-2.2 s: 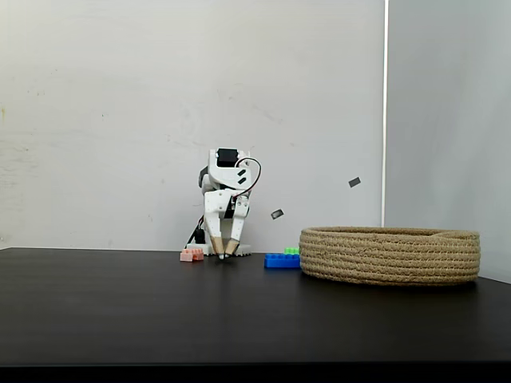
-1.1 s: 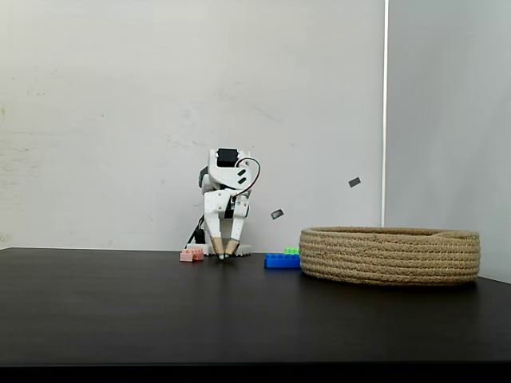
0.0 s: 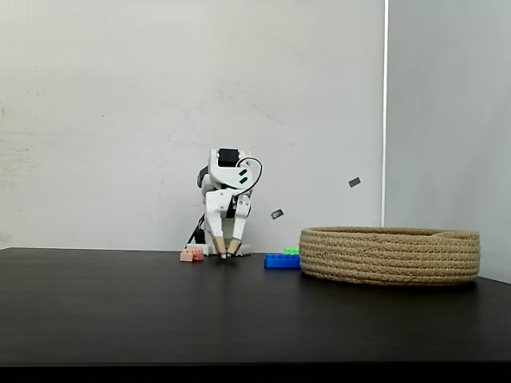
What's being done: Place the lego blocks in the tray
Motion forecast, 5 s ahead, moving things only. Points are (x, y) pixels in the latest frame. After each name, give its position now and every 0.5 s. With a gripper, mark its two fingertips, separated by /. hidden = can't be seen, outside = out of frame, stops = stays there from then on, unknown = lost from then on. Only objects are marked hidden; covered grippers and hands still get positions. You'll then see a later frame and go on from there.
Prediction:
green lego block: (294, 255) (294, 255) (294, 255) (294, 255) (295, 255) (296, 256) (332, 244) (360, 235) hidden hidden hidden
gripper: (224, 254)/(224, 254) (247, 220)/(288, 223) (262, 241)/(307, 243) (274, 257)/(316, 257) (282, 267)/(318, 267) (288, 271)/(297, 271) (321, 193)/(331, 191) (330, 193)/(386, 183) (260, 190)/(310, 182) (227, 236)/(276, 234) (240, 257)/(289, 257)

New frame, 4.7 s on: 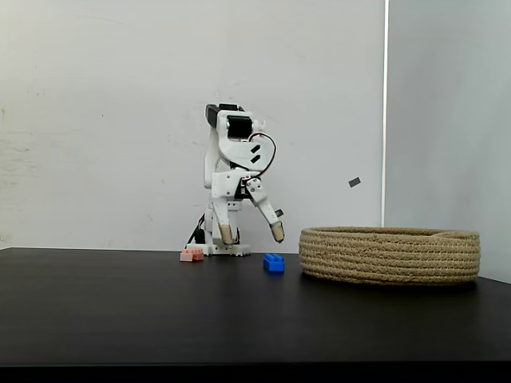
blue lego block: (274, 263) (274, 263) (265, 263) (297, 205) (327, 211) hidden hidden hidden hidden hidden hidden
gripper: (231, 248)/(280, 248) (241, 264)/(289, 264) (249, 277)/(273, 276) (255, 229)/(266, 229) (327, 189)/(361, 181) (275, 191)/(328, 180) (179, 202)/(227, 201) (149, 244)/(188, 246) (160, 250)/(196, 253) (167, 260)/(200, 263) (171, 266)/(182, 266)

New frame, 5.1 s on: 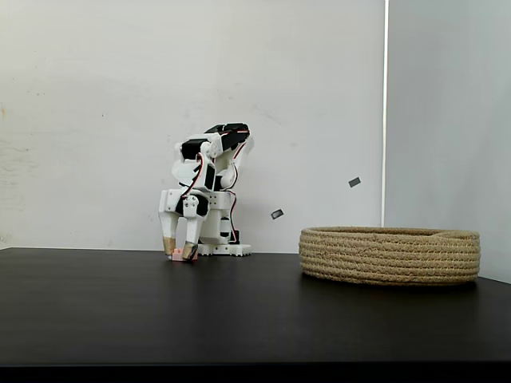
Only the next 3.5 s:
pink lego block: (184, 255) (220, 207) (277, 182) (338, 190) hidden hidden hidden hidden
gripper: (173, 267)/(181, 268) (185, 220)/(194, 220) (279, 173)/(291, 170) (336, 181)/(374, 172) (266, 177)/(301, 172) (212, 232)/(212, 232) (217, 254)/(217, 254) (218, 261)/(231, 261)

